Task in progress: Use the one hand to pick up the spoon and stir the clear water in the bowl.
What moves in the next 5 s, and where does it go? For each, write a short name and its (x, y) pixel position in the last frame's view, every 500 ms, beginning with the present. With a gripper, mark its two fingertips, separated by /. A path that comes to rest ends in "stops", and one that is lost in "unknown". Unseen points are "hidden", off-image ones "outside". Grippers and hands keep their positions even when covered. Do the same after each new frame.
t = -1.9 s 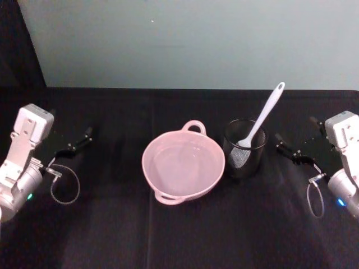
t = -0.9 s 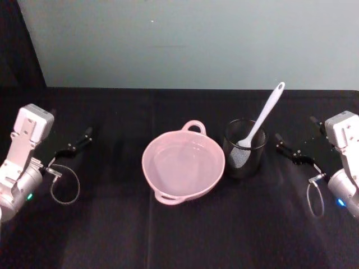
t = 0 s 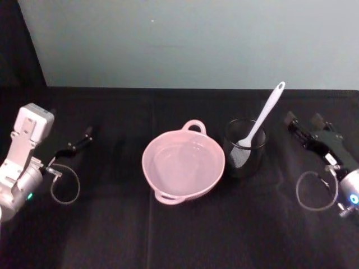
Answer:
white silicone spoon: (257, 126) (257, 126) (257, 126) (257, 126) (257, 126) (256, 123) (257, 110) (260, 85) (262, 72) (262, 71) (230, 79)
robot's right gripper: (287, 117)/(313, 118) (273, 95)/(284, 108) (269, 87)/(278, 102) (266, 91)/(277, 101) (271, 91)/(277, 96) (274, 91)/(276, 93) (270, 77)/(272, 77) (268, 44)/(272, 42) (269, 31)/(273, 29) (269, 33)/(273, 31) (235, 41)/(239, 38)

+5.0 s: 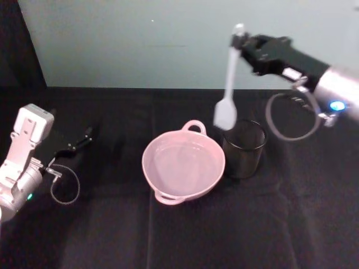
white silicone spoon: (230, 79) (182, 119) (172, 127) (174, 126) (184, 122) (177, 134) (164, 138) (173, 122) (195, 125) (180, 136) (163, 129)
robot's right gripper: (235, 41)/(239, 38) (179, 86)/(182, 83) (167, 110)/(170, 107) (166, 94)/(168, 91) (194, 89)/(197, 87) (185, 107)/(188, 104) (153, 108)/(156, 105) (161, 91)/(164, 88) (193, 91)/(196, 88) (174, 107)/(177, 104) (152, 97)/(155, 95)

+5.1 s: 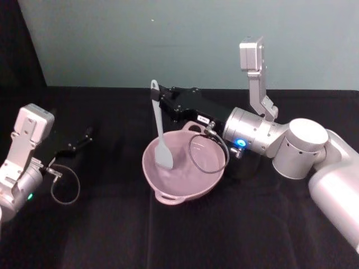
white silicone spoon: (160, 126) (183, 113) (204, 122) (176, 133) (161, 126) (180, 117) (196, 123) (179, 132) (168, 126) (183, 117) (196, 123)
robot's right gripper: (152, 94)/(155, 91) (177, 80)/(180, 78) (200, 89)/(203, 87) (170, 101)/(173, 99) (149, 95)/(152, 93) (173, 81)/(176, 79) (198, 91)/(201, 89) (170, 102)/(173, 99) (150, 94)/(153, 92) (171, 81)/(174, 79) (195, 89)/(198, 87)

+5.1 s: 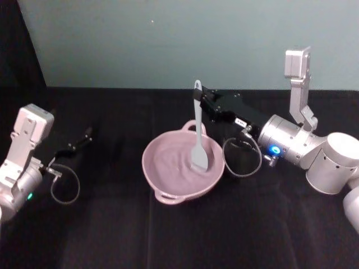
white silicone spoon: (199, 127) (176, 137) (163, 127) (173, 126) (187, 128) (192, 125) (188, 119) (185, 113) (188, 125) (180, 124) (198, 115)
robot's right gripper: (195, 93)/(198, 91) (172, 104)/(175, 102) (154, 94)/(157, 91) (175, 82)/(178, 80) (196, 88)/(199, 86) (169, 105)/(172, 102) (147, 97)/(149, 94) (179, 80)/(182, 78) (188, 94)/(191, 91) (166, 98)/(169, 95) (221, 51)/(224, 48)

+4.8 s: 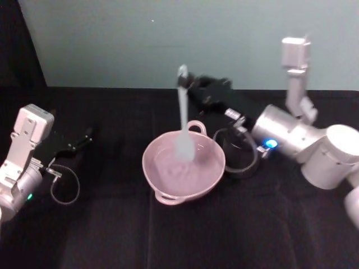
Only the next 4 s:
white silicone spoon: (185, 114) (214, 116) (244, 118) (256, 121) (257, 125) (258, 129) stops
robot's right gripper: (179, 81)/(182, 78) (262, 46)/(266, 44) (265, 75)/(268, 74) (270, 88)/(273, 88) (274, 97)/(280, 99) (271, 111)/(287, 114) (295, 146)/(321, 142) (279, 130)/(307, 119) (277, 127)/(305, 114)

